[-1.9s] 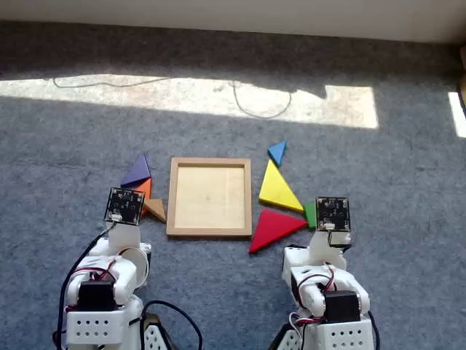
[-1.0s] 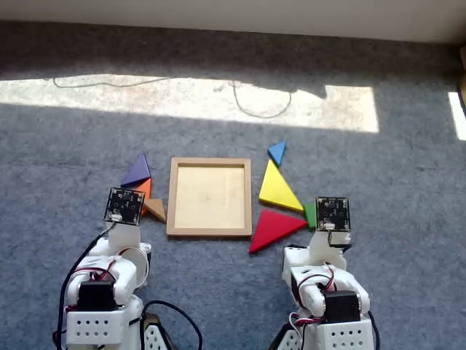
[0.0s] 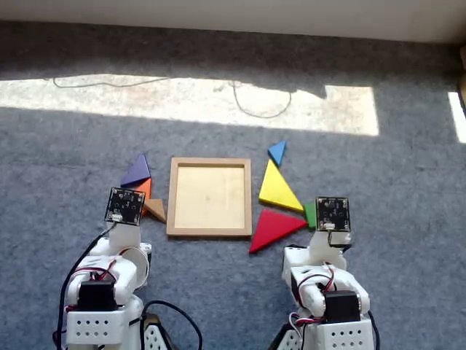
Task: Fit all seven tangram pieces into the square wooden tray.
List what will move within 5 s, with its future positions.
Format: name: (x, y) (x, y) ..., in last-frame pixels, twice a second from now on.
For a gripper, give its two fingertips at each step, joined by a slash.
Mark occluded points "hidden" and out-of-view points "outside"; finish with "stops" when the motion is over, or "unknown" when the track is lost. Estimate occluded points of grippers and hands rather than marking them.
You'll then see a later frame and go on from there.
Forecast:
right gripper: (317, 225)/(323, 225) (327, 215)/(332, 215) (336, 206)/(342, 206) (284, 172)/(291, 171) (264, 189)/(272, 187) (261, 196)/(283, 188) (256, 197)/(291, 185) (256, 205)/(291, 190) (259, 206)/(290, 191) (265, 197)/(292, 184) (240, 189)/(268, 180)

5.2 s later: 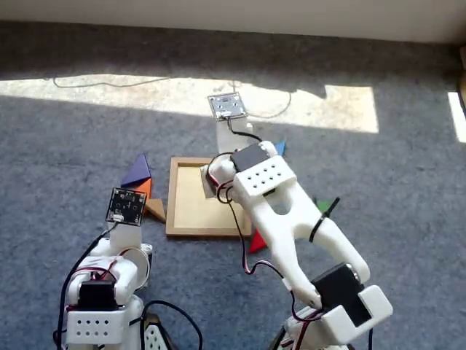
right gripper: (221, 189)/(250, 182) (213, 198)/(242, 195) (213, 199)/(243, 196) (212, 201)/(242, 190) (223, 200)/(253, 190) (251, 186)/(280, 180) (259, 189)/(287, 193) (256, 201)/(283, 213) (255, 211)/(282, 226) (255, 218)/(284, 235) (256, 216)/(285, 236)

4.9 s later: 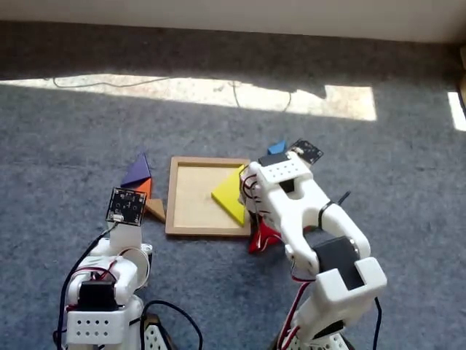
large red triangle: (273, 228) (273, 228) (273, 228) (279, 222) (281, 215) stops
right gripper: (255, 217)/(285, 236) (258, 211)/(285, 233) (259, 211)/(285, 233) (263, 207)/(290, 225) (265, 192)/(295, 200) (261, 188)/(289, 200) (260, 189)/(287, 209) (266, 194)/(291, 219) (274, 199)/(297, 222) (271, 202)/(295, 223) (268, 203)/(293, 223)

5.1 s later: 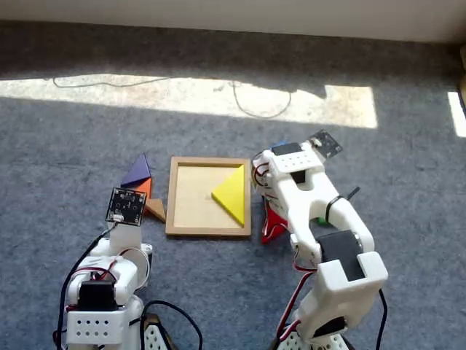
large red triangle: (281, 217) (281, 217) (282, 217) (283, 216) (284, 211) (286, 197) hidden hidden hidden hidden (205, 174)
right gripper: (267, 203)/(293, 222) (267, 203)/(293, 222) (267, 202)/(293, 221) (267, 201)/(294, 219) (267, 197)/(295, 211) (263, 188)/(294, 187) (231, 190)/(254, 168) (216, 195)/(229, 168) (208, 197)/(220, 169) (204, 197)/(221, 170) (202, 194)/(223, 171)

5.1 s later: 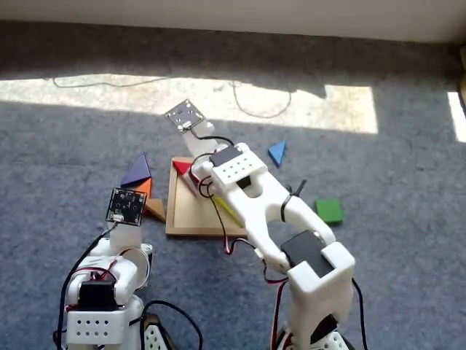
green square: (328, 211) (328, 211) (328, 211) (328, 211) (328, 211) hidden hidden (331, 214) (297, 183) (245, 187) hidden
right gripper: (202, 193)/(224, 171) (222, 195)/(245, 173) (242, 196)/(267, 175) (271, 202)/(302, 186) (307, 211)/(346, 202) (309, 217)/(351, 213) (310, 223)/(351, 220) (316, 219)/(344, 215) (287, 190)/(312, 181) (220, 206)/(242, 191) (196, 222)/(215, 205)

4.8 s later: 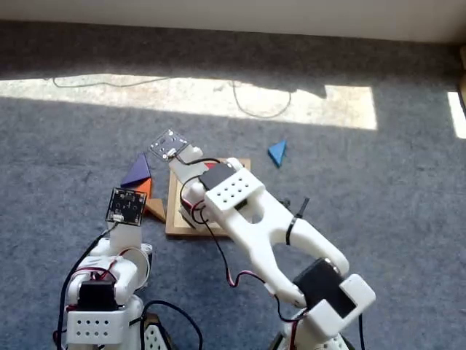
small blue triangle: (277, 152) (277, 152) (277, 152) hidden hidden hidden (277, 154) (277, 158) (288, 209) (291, 222) (291, 222)
right gripper: (195, 220)/(215, 203) (197, 225)/(216, 208) (192, 221)/(216, 201) (229, 188)/(255, 174) (260, 161)/(289, 158) (263, 153)/(292, 152) (263, 152)/(289, 151) (267, 150)/(287, 150) (266, 165)/(286, 164) (267, 200)/(296, 196) (270, 220)/(302, 217)

